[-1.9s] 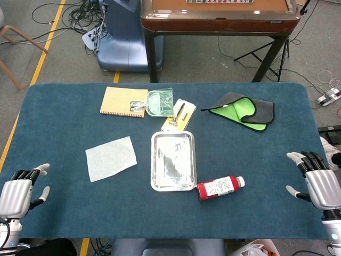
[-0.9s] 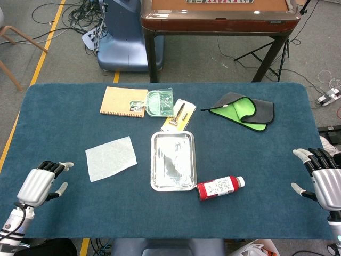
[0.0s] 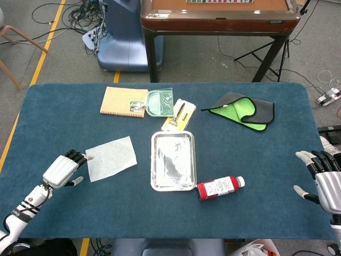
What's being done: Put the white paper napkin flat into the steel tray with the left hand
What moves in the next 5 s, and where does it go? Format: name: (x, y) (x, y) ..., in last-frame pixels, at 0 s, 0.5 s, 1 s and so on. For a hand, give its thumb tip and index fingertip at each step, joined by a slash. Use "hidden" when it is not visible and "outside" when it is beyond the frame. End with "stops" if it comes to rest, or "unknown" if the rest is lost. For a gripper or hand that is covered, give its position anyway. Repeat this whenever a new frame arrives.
white paper napkin: (110, 158) (110, 158) (110, 158) (110, 158) (110, 158) (113, 158) (118, 158) (121, 156) (126, 158) (134, 156) (166, 171)
left robot hand: (82, 178)/(93, 157) (80, 178)/(91, 158) (82, 176)/(93, 156) (83, 176)/(94, 155) (86, 175)/(97, 154) (92, 176)/(102, 155) (100, 178)/(109, 159) (107, 172)/(115, 159) (114, 168)/(121, 155) (126, 160)/(134, 143) (153, 175)/(163, 159)
right robot hand: (295, 186)/(296, 153) (293, 186)/(294, 154) (294, 187)/(295, 154) (294, 187)/(296, 154) (296, 188)/(299, 155) (298, 188)/(301, 155) (299, 189)/(302, 155) (300, 189)/(304, 155) stops

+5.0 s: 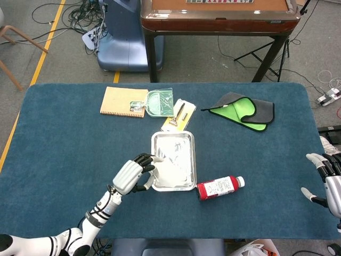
white paper napkin: (166, 171) (170, 169) (168, 162) (167, 157) (169, 155) (167, 155) (169, 156) stops
left robot hand: (153, 175)/(163, 159) (156, 169)/(164, 155) (151, 161)/(158, 146) (148, 154)/(155, 139) (148, 149)/(155, 134) (146, 144)/(154, 126) (147, 148)/(156, 128) (149, 147)/(159, 126) (147, 142)/(157, 115) (149, 147)/(160, 126) (150, 159)/(156, 149)

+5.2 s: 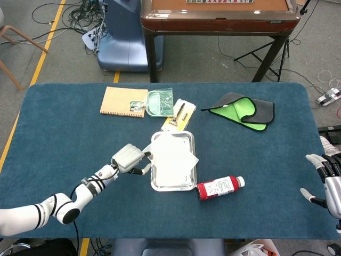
left robot hand: (150, 164)/(153, 157) (156, 180)/(161, 170) (162, 187)/(170, 174) (160, 191)/(168, 180) (153, 188)/(160, 179) (149, 184)/(156, 174) (149, 172)/(157, 159) (151, 165)/(157, 151) (153, 162)/(159, 149) (158, 162)/(164, 149) (163, 163)/(169, 151)

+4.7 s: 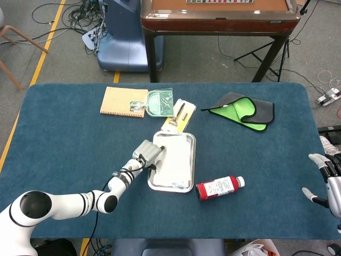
left robot hand: (160, 162)/(166, 149) (166, 163)/(172, 152) (165, 161)/(171, 149) (165, 163)/(171, 152) (163, 160)/(169, 147) (156, 167)/(163, 153) (150, 181)/(157, 170) (148, 187)/(156, 177) (149, 188)/(157, 177) (151, 186)/(159, 174) (147, 174)/(153, 158)

